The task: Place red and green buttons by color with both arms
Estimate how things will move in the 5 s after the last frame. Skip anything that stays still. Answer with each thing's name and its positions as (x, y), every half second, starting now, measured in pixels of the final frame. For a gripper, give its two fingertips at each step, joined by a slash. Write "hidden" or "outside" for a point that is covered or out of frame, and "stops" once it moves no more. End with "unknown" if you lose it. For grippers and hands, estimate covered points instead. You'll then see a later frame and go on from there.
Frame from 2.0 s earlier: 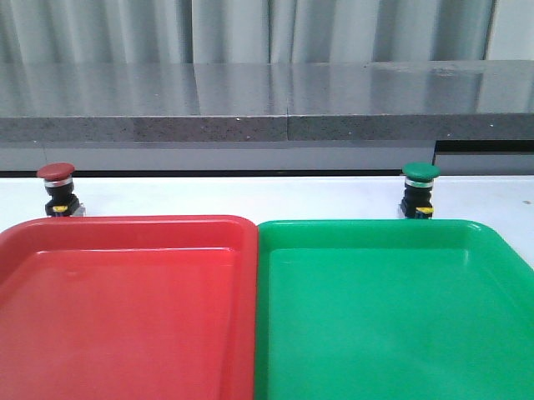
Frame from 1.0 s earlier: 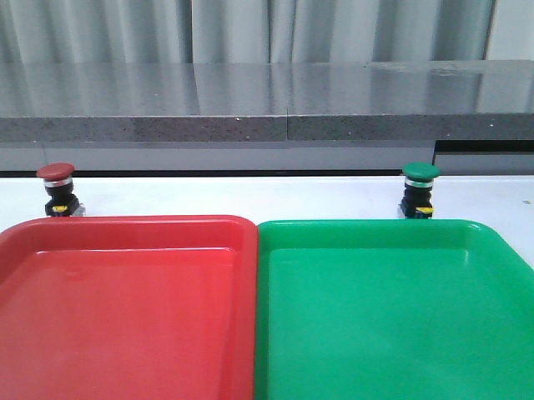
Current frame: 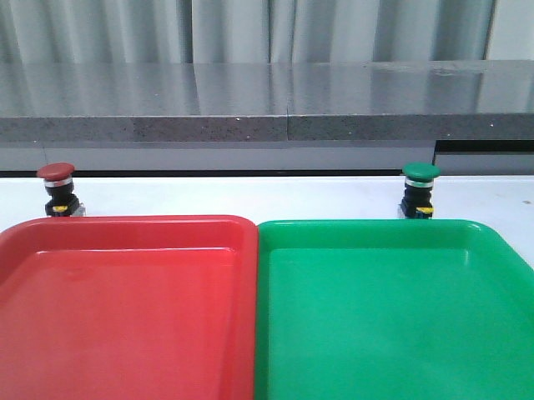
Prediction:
red push button: (61, 194) (61, 194) (61, 194) (61, 194) (61, 194) (62, 191) (63, 188) (68, 183) (77, 175) (84, 181) (88, 208)
robot's left gripper: outside outside outside outside/(53, 116) (32, 164)/(82, 159) (42, 188)/(91, 183) (54, 186)/(82, 183) (45, 147)/(72, 144) (27, 114)/(57, 104) (58, 171)/(90, 160) (57, 203)/(88, 191)

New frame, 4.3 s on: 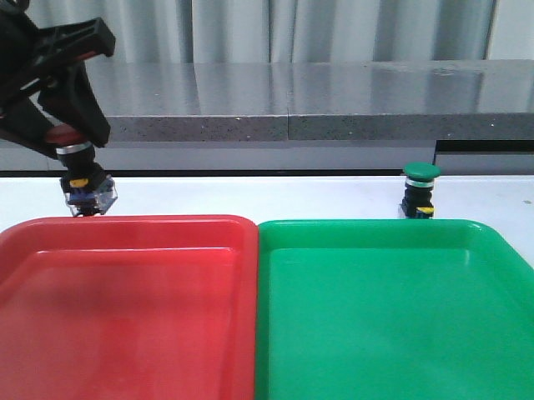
red push button: (82, 171) (86, 197) (91, 224) (96, 250) stops
robot's left gripper: (55, 154)/(86, 143) (54, 190)/(86, 179) (74, 232)/(105, 222) (80, 240)/(117, 228) (68, 229)/(125, 210) outside/(24, 91) outside outside stops

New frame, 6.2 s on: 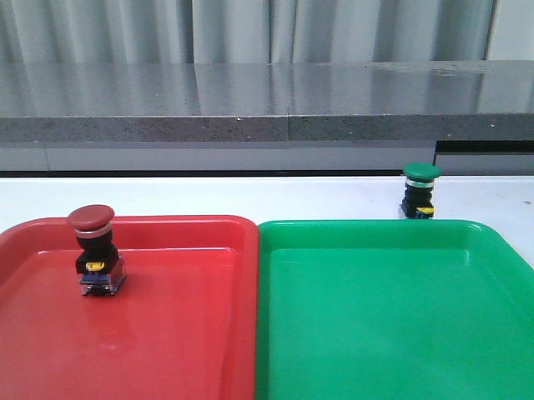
green push button: (418, 195) (418, 195) (418, 195) (418, 195) (418, 195) (418, 195) (418, 195) (418, 195) (418, 195) (418, 195) (422, 175)
robot's right gripper: outside outside outside outside outside outside outside outside (435, 78)/(495, 86) (389, 157)/(440, 162) (397, 188)/(426, 190)

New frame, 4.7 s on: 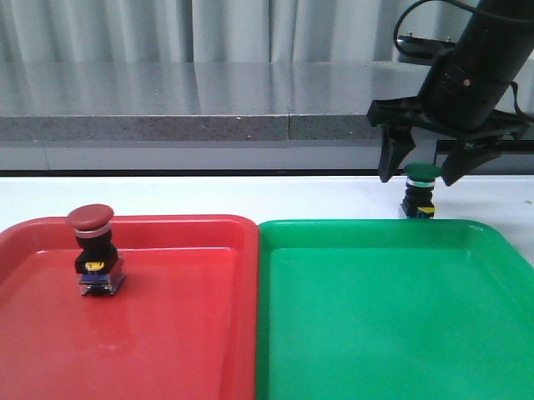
green push button: (418, 195) (425, 161) (428, 139) (416, 188) (406, 228) (402, 243) stops
robot's right gripper: (387, 180)/(437, 184) (395, 180)/(424, 183) (402, 111)/(434, 114) (381, 184)/(417, 187) (373, 223)/(408, 226) (368, 230)/(409, 234) (361, 193)/(422, 200) (415, 39)/(482, 41) outside outside outside

